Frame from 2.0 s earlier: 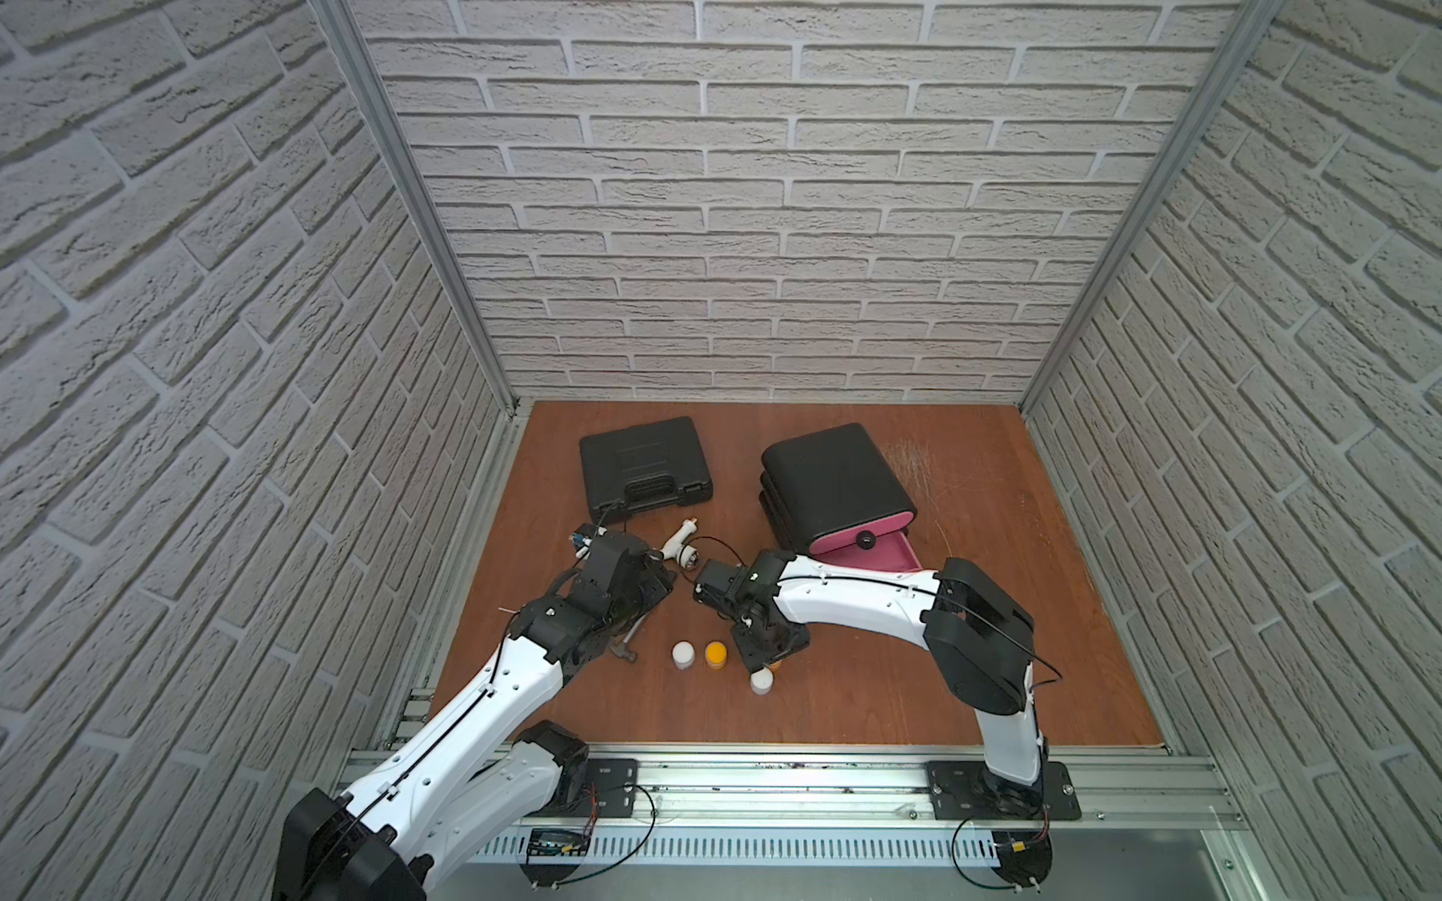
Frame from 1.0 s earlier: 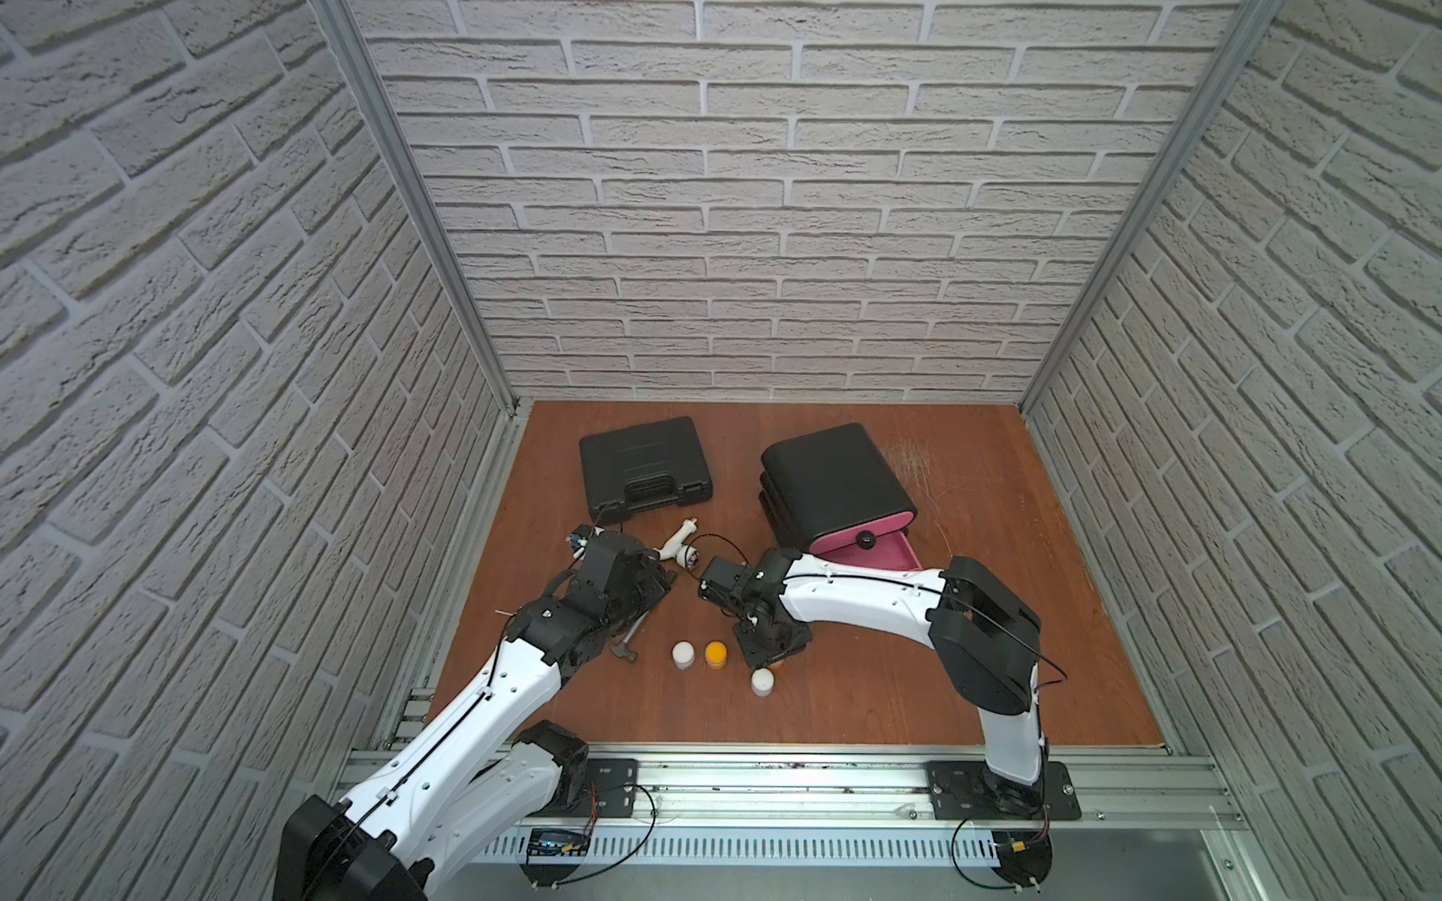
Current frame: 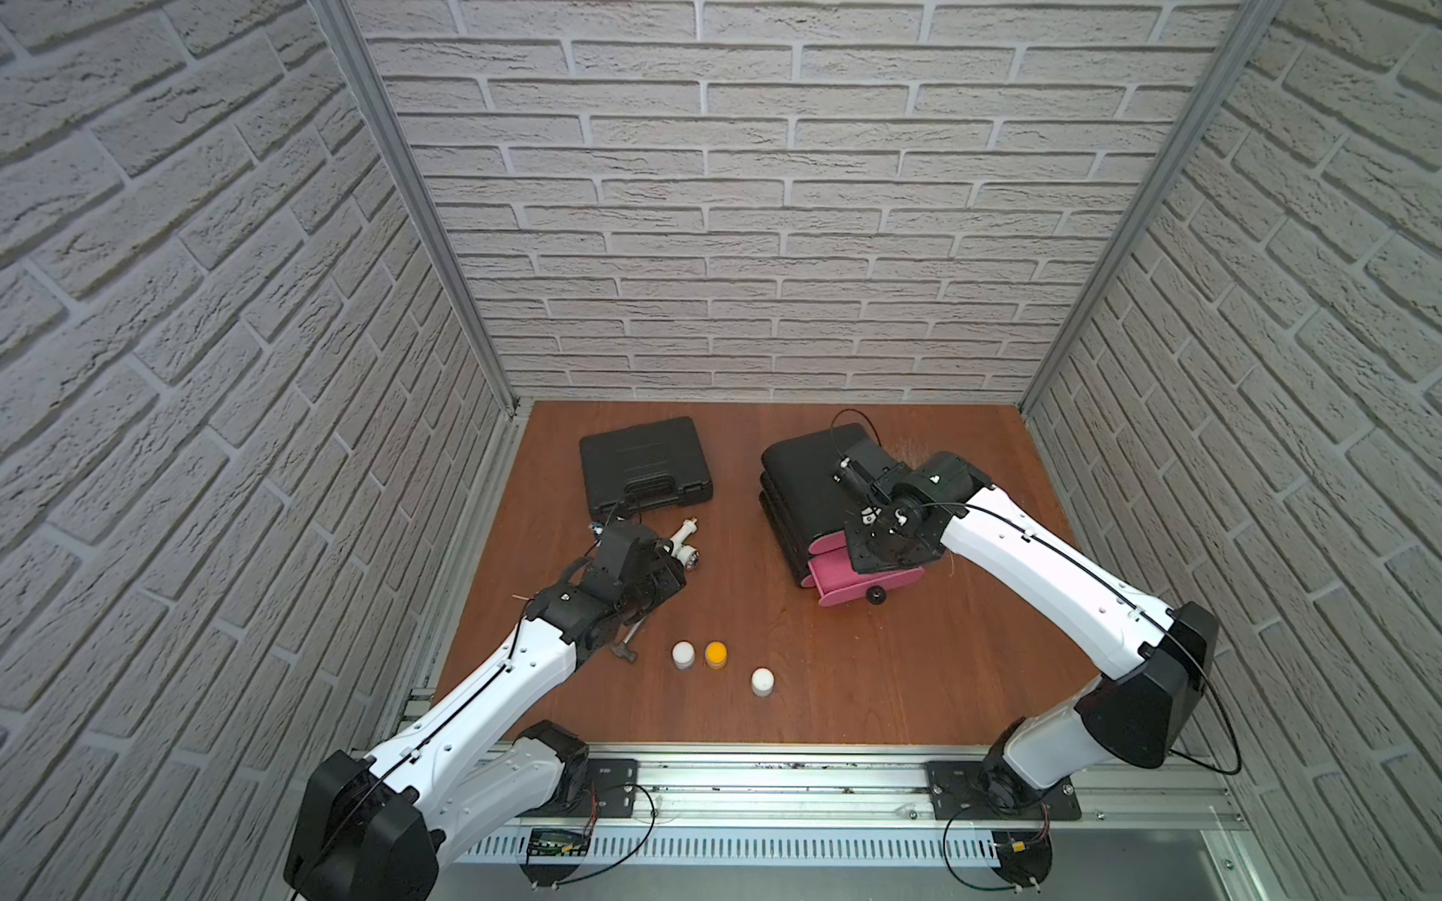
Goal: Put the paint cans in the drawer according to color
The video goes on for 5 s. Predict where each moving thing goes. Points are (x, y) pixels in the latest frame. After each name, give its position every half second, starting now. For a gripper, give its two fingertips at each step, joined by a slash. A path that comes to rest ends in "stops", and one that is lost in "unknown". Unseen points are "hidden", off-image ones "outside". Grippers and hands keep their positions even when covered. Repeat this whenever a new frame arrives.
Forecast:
robot's left gripper: (659, 582)/(681, 566) (675, 578)/(697, 562) (678, 575)/(701, 560) (699, 572)/(725, 556) (739, 576)/(766, 563) (701, 609)/(740, 614) (709, 635)/(741, 656) (709, 638)/(739, 653) (708, 646)/(735, 662) stops
robot's right gripper: (861, 560)/(883, 557) (876, 557)/(897, 557) (877, 563)/(897, 563) (875, 562)/(901, 562) (878, 558)/(904, 559) (877, 591)/(904, 591) (908, 583)/(936, 587) (934, 589)/(961, 597) stops

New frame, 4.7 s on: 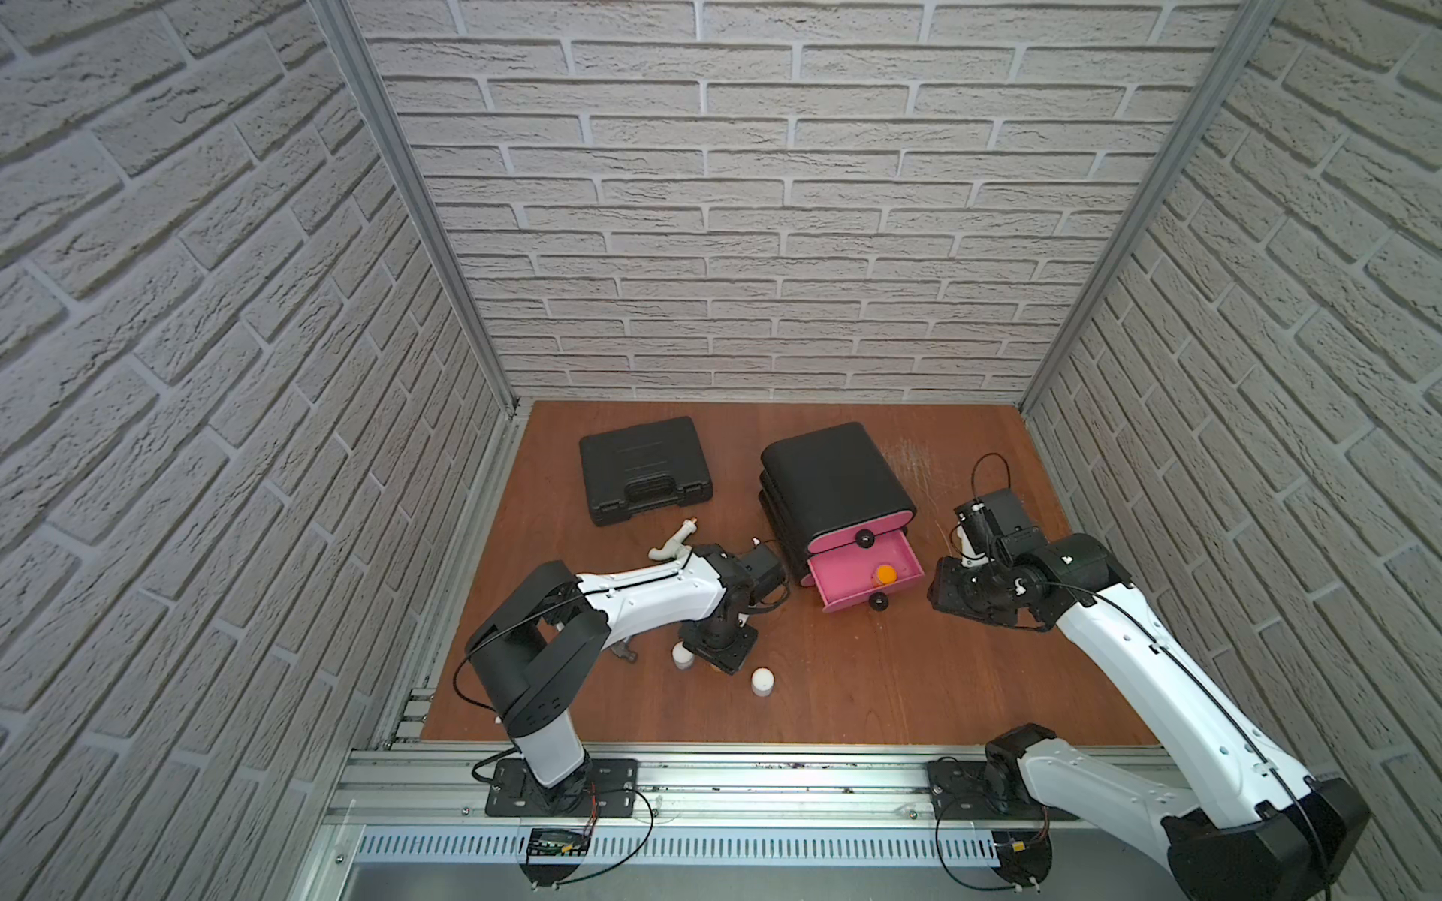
orange paint can: (886, 574) (886, 574) (886, 574) hidden hidden hidden hidden (884, 571) (878, 556) (870, 541) hidden
orange paint can: hidden hidden hidden hidden hidden hidden (849, 586) (848, 583) (843, 569) (836, 552) hidden
robot's left gripper: (708, 656)/(730, 668) (710, 657)/(728, 667) (771, 579)/(791, 593) (840, 569)/(854, 588) (846, 576)/(859, 595) (842, 571)/(861, 600) (817, 518)/(845, 540) (744, 513)/(777, 519) (736, 516)/(769, 520) stops
robot's right gripper: (931, 594)/(957, 602) (933, 596)/(958, 604) (941, 615)/(963, 627) (934, 632)/(953, 646) (936, 631)/(955, 644) (939, 627)/(958, 640) (919, 622)/(931, 633) (899, 593)/(909, 604) (889, 572)/(899, 584) (879, 551)/(889, 563) (875, 548)/(885, 560)

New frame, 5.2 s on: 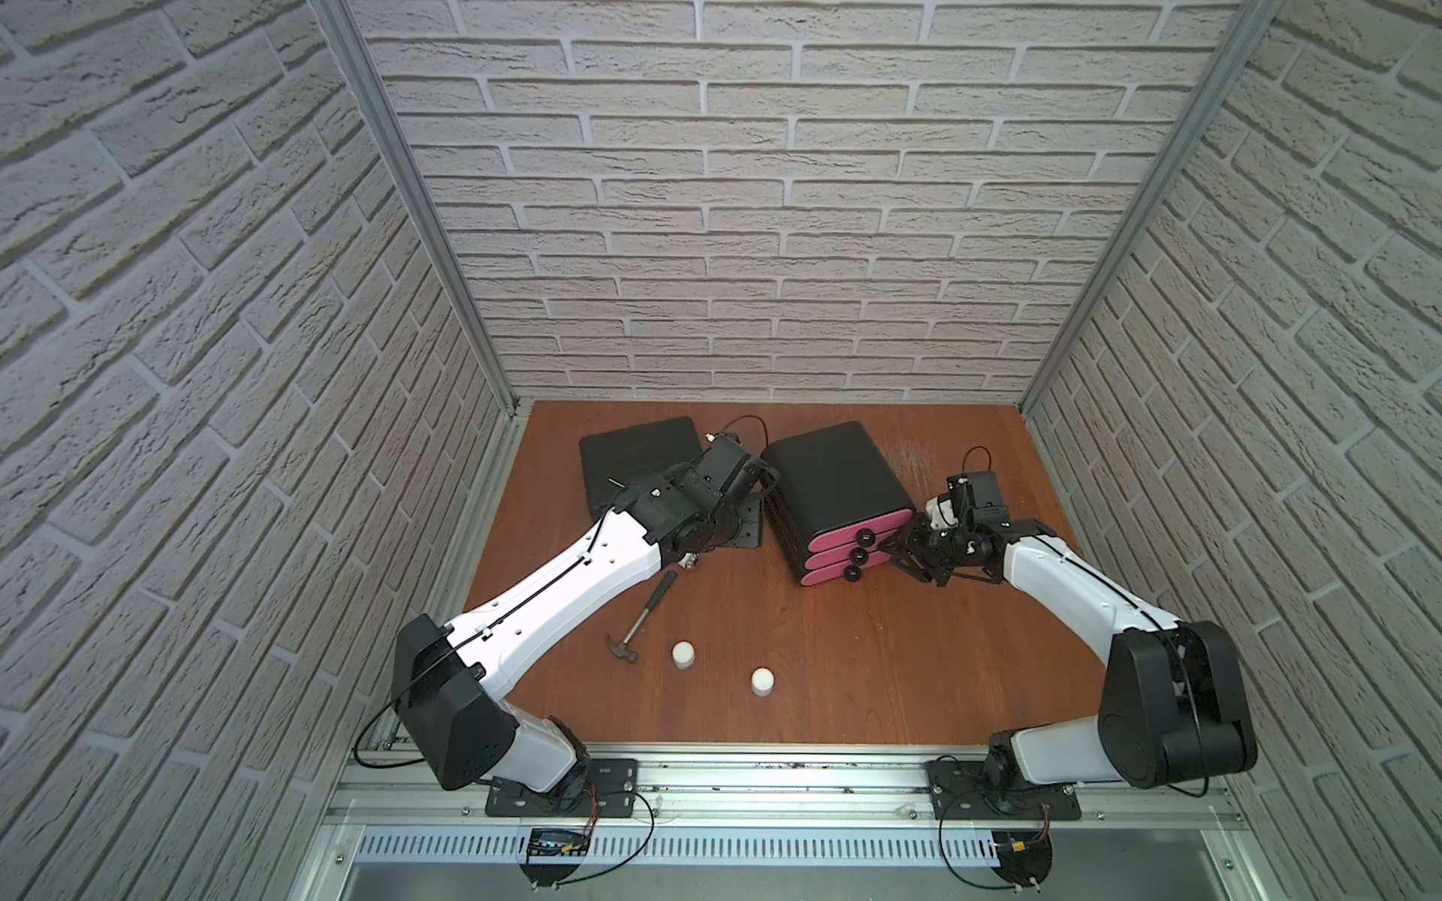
robot's left gripper: (724, 519)/(758, 521) (722, 527)/(755, 527) (718, 532)/(751, 530) (714, 529)/(746, 526) (710, 530)/(742, 527) (708, 530)/(740, 527) (707, 531)/(739, 527) (740, 527)/(775, 530) (761, 539)/(796, 545) (761, 536)/(797, 542) (728, 533)/(764, 534)
robot's right gripper: (879, 547)/(889, 560) (867, 599)/(885, 606) (848, 598)/(873, 596) (840, 590)/(864, 586) (839, 580)/(858, 578) (841, 574)/(854, 572) (840, 574)/(853, 573) (849, 590)/(862, 588) (861, 603)/(875, 602) (864, 607)/(886, 607) (873, 592)/(901, 594)

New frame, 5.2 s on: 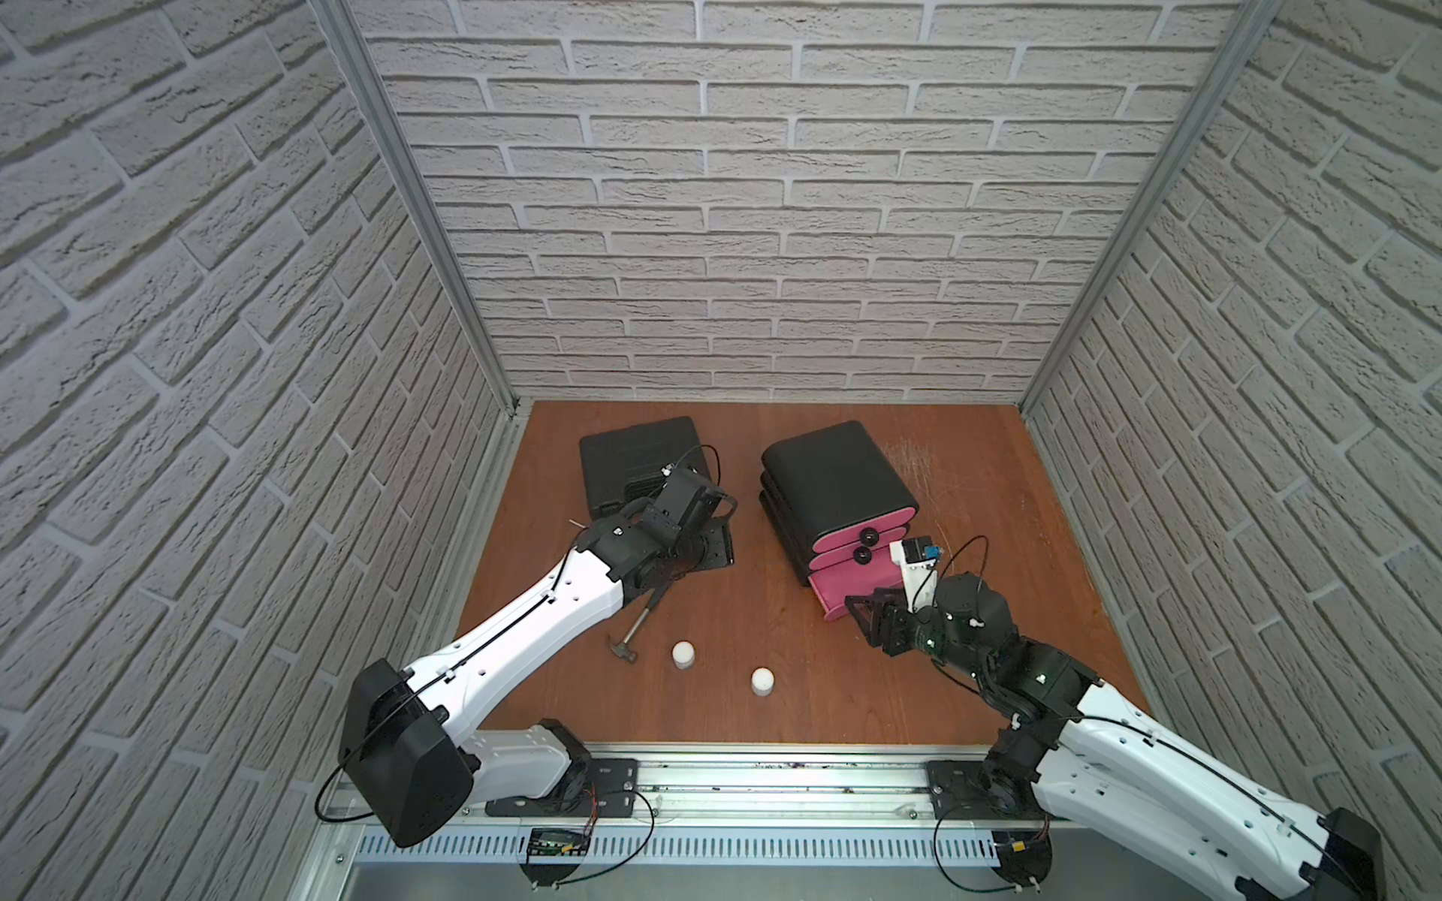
robot's left gripper: (695, 546)/(731, 540) (673, 562)/(707, 551) (645, 589)/(673, 569) (642, 585)/(669, 564) (643, 585)/(670, 565) (646, 583)/(674, 564) (667, 575)/(696, 559) stops
robot's right gripper: (846, 602)/(872, 595) (774, 683)/(794, 652) (750, 698)/(771, 666) (749, 692)/(770, 665) (757, 689)/(773, 669) (763, 682)/(776, 667) (835, 588)/(854, 582) (841, 587)/(859, 581) (829, 577)/(847, 573) (836, 599)/(854, 591) (832, 598)/(848, 589)

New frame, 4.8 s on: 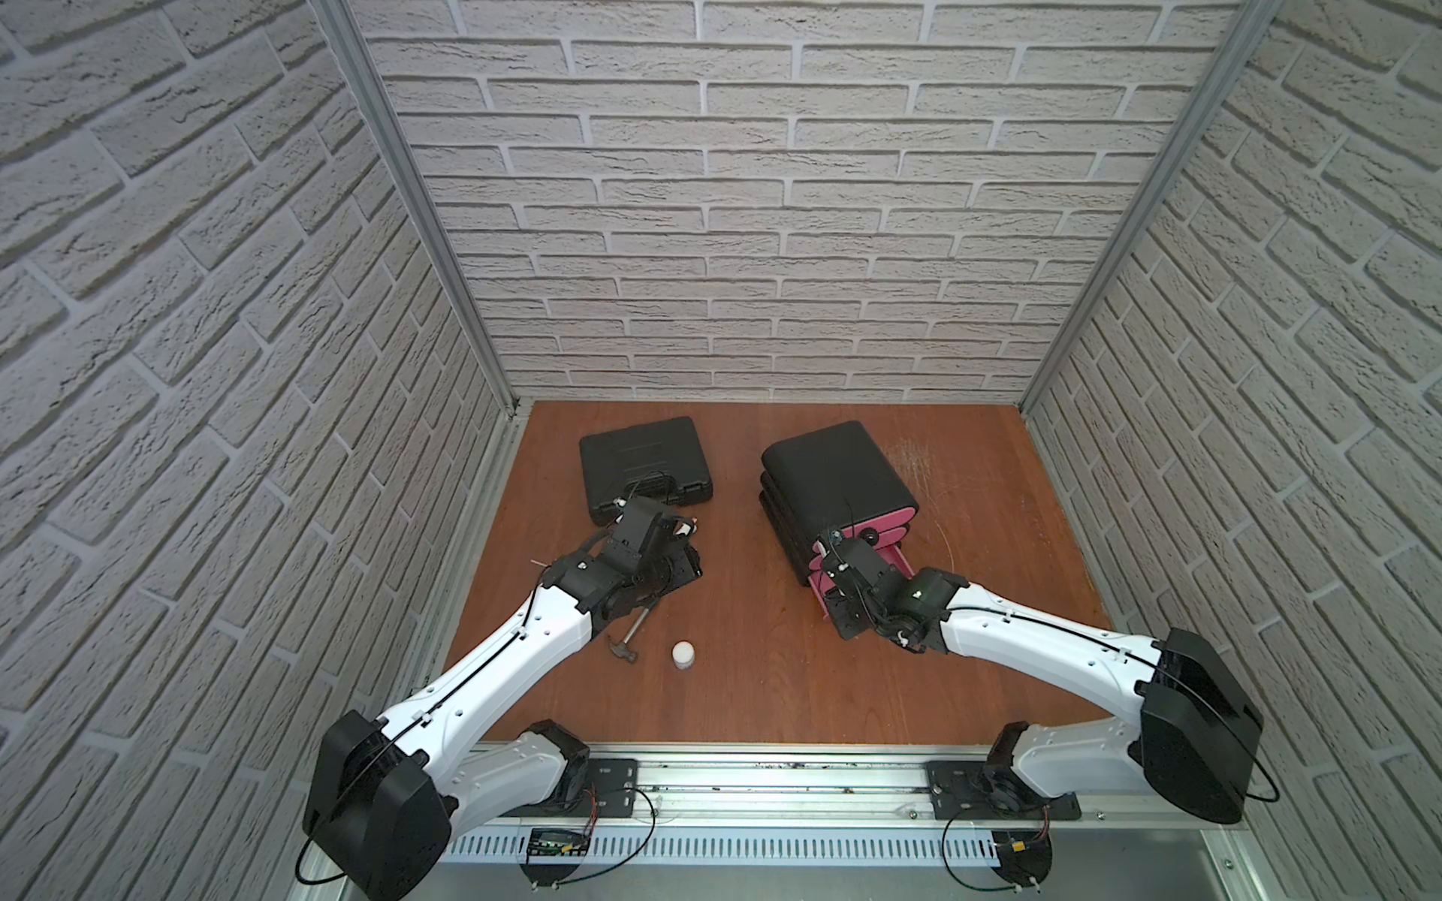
white paint can: (683, 655) (683, 655) (683, 655) (683, 655) (683, 655) (683, 655) (683, 655) hidden hidden hidden (804, 655)
robot's left gripper: (668, 572)/(698, 557) (670, 570)/(700, 556) (668, 571)/(698, 556) (668, 577)/(703, 566) (658, 643)/(707, 653) (671, 655)/(703, 658) (673, 654)/(697, 657) (728, 638)/(747, 647) (794, 647)/(816, 671) (768, 614)/(803, 640) (676, 579)/(715, 576)
robot's right gripper: (833, 601)/(850, 592) (830, 600)/(846, 591) (827, 604)/(851, 590) (823, 596)/(850, 580) (822, 636)/(844, 620) (837, 628)/(859, 615) (846, 626)/(868, 614) (860, 625)/(883, 615) (880, 629)/(905, 621) (882, 628)/(907, 621) (831, 650)/(854, 635)

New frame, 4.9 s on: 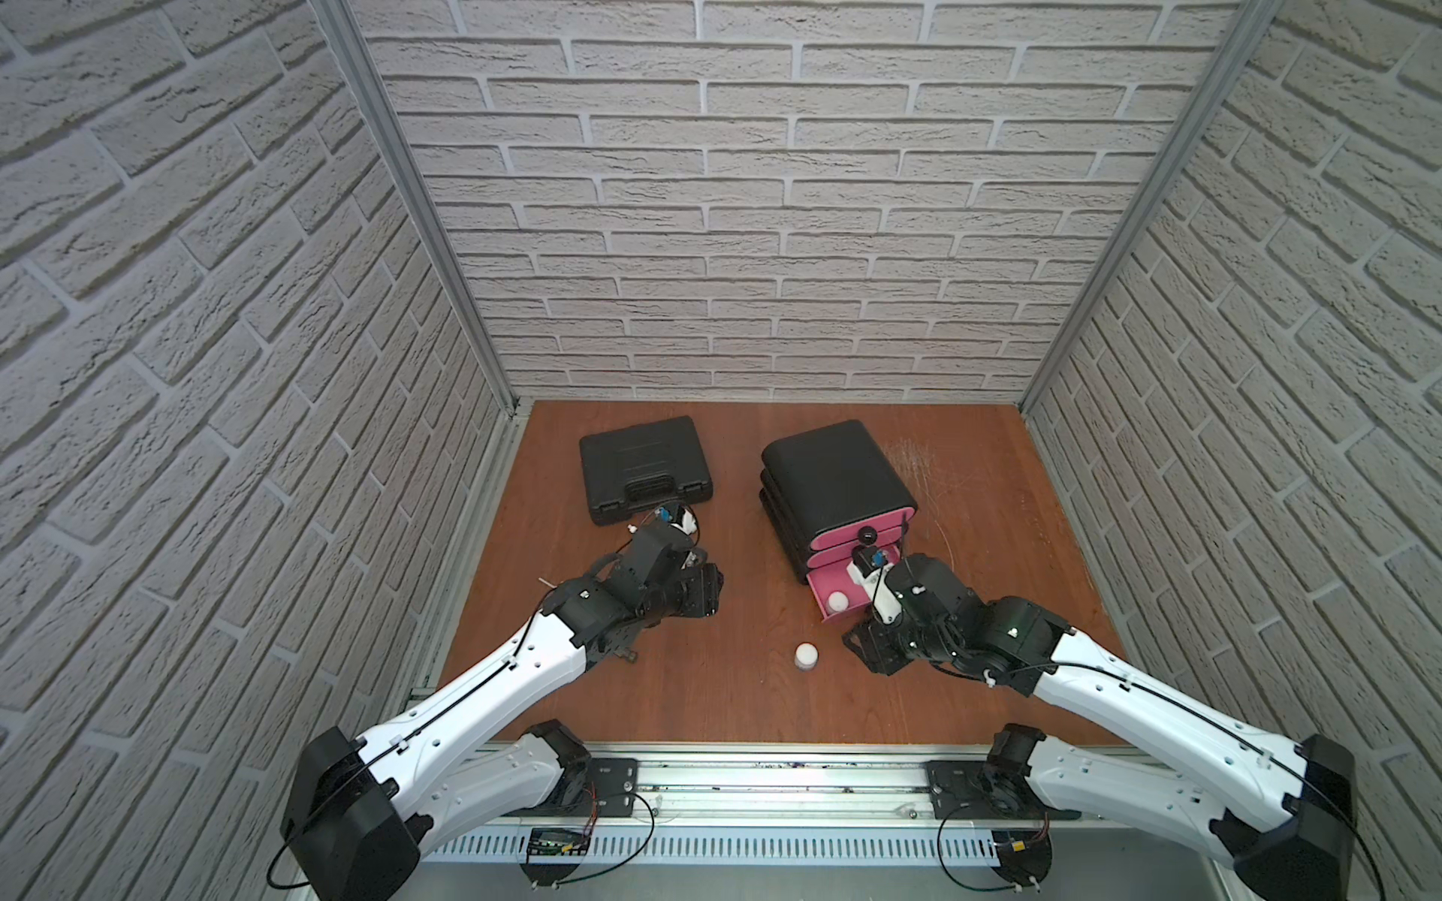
robot's right gripper: (844, 640)/(868, 627) (807, 674)/(832, 653) (788, 663)/(813, 643) (792, 663)/(814, 646) (796, 663)/(814, 650) (800, 663)/(815, 652) (832, 612)/(851, 605) (859, 596)/(878, 592) (863, 593)/(881, 590) stops

